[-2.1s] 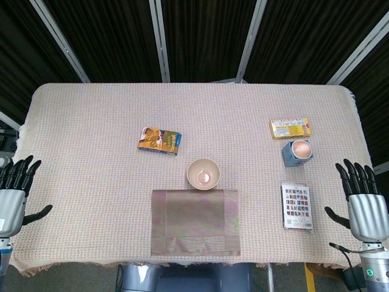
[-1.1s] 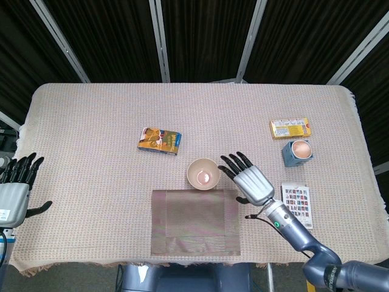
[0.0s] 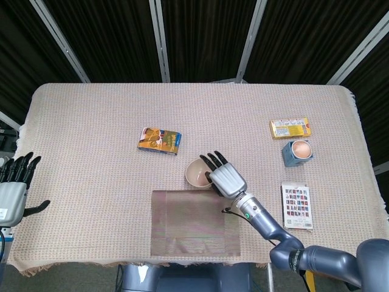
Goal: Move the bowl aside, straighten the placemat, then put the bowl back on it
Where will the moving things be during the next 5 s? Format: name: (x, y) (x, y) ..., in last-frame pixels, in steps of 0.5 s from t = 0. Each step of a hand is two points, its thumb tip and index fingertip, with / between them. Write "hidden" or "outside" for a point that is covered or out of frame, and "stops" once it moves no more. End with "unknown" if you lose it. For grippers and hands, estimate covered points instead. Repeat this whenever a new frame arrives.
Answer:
beige bowl: (202, 173) (242, 158) (284, 182) (293, 192) (295, 199) stops
left robot hand: (49, 201)/(40, 156) (51, 202)/(42, 157) (55, 204)/(47, 159) (57, 205)/(50, 160) (66, 212)/(63, 168) (103, 235)/(112, 199) (133, 254)/(145, 238) (146, 255)/(157, 246) (151, 253)/(161, 244) (153, 252)/(162, 243) (156, 249)/(163, 242)
right robot hand: (213, 186)/(208, 179) (253, 172)/(252, 167) (297, 197)/(296, 191) (306, 208)/(304, 196) (310, 215)/(312, 172) (321, 204)/(332, 159) (323, 204)/(336, 159) (324, 204)/(337, 159) stops

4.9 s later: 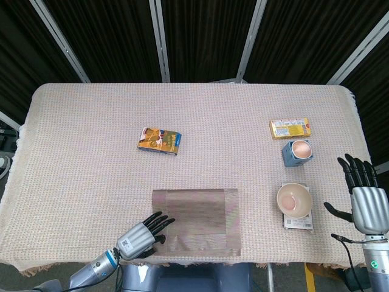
brown woven placemat: (196, 222) (196, 221) (196, 220) (196, 218) (189, 195) (167, 184) stops
left robot hand: (155, 250)/(163, 242) (158, 246)/(162, 244) (161, 234)/(164, 234) (166, 193)/(169, 192) (142, 148)/(145, 144) (104, 153)/(105, 145) (74, 178)/(65, 134) (59, 190)/(48, 145) (59, 191)/(50, 146) stops
right robot hand: (324, 203)/(338, 158) (325, 203)/(339, 158) (325, 203)/(339, 157) (326, 201)/(340, 156) (327, 201)/(340, 156) (322, 203)/(333, 159) (295, 208)/(291, 166) (251, 210)/(231, 174) (229, 211)/(206, 180) (226, 213)/(201, 185) (223, 213)/(199, 185)

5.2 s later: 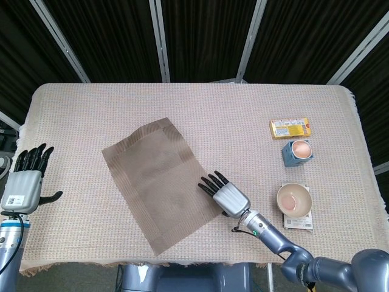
brown woven placemat: (165, 184) (162, 182) (161, 181) (157, 180) (156, 181) (166, 184) (184, 179) (190, 164) stops
left robot hand: (62, 192)/(53, 147) (63, 193)/(55, 148) (64, 193)/(55, 148) (64, 193)/(57, 149) (64, 193)/(57, 149) (65, 194)/(58, 149) (66, 195)/(59, 150) (67, 196)/(61, 152) (78, 198)/(79, 157) (107, 195)/(119, 167) (136, 194)/(149, 172)
right robot hand: (222, 212)/(198, 184) (217, 207)/(193, 179) (218, 206)/(194, 181) (210, 196)/(194, 181) (207, 196)/(202, 190) (216, 199)/(212, 194) (230, 180)/(226, 175) (238, 150)/(232, 140) (278, 155)/(262, 123) (309, 194)/(312, 151) (314, 210)/(322, 166)

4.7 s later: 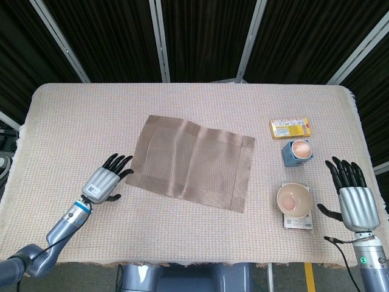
brown woven placemat: (191, 163) (191, 163) (191, 163) (191, 163) (194, 162) (192, 165) (191, 175) (191, 192) (190, 199) (189, 203) (188, 204)
left robot hand: (120, 195)/(133, 172) (144, 194)/(156, 172) (153, 195)/(165, 174) (156, 193)/(167, 173) (159, 187)/(170, 176) (160, 190)/(164, 188) (161, 202)/(164, 201) (164, 221)/(167, 221) (164, 231)/(167, 231) (161, 240)/(172, 226) (148, 237)/(166, 200)

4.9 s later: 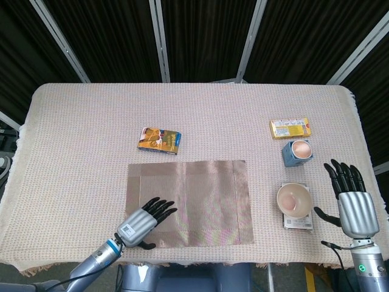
beige bowl: (294, 200) (294, 200) (294, 200) (294, 200) (295, 195) (256, 187) (209, 189) (192, 193) stops
left robot hand: (156, 245)/(177, 209) (118, 205)/(124, 164) (80, 190)/(75, 146) (64, 189)/(52, 143) (61, 189)/(48, 142) (62, 189)/(49, 142) (59, 187)/(45, 142) (57, 187)/(44, 142) (54, 192)/(41, 147) (51, 198)/(37, 153) (48, 203)/(35, 158)
right robot hand: (314, 207)/(324, 164) (313, 211)/(321, 167) (303, 225)/(303, 186) (295, 228)/(294, 206) (286, 216)/(288, 208) (255, 208)/(251, 197) (212, 206)/(205, 196) (196, 208)/(190, 199) (230, 205)/(227, 185) (274, 200)/(275, 168) (310, 196)/(314, 154)

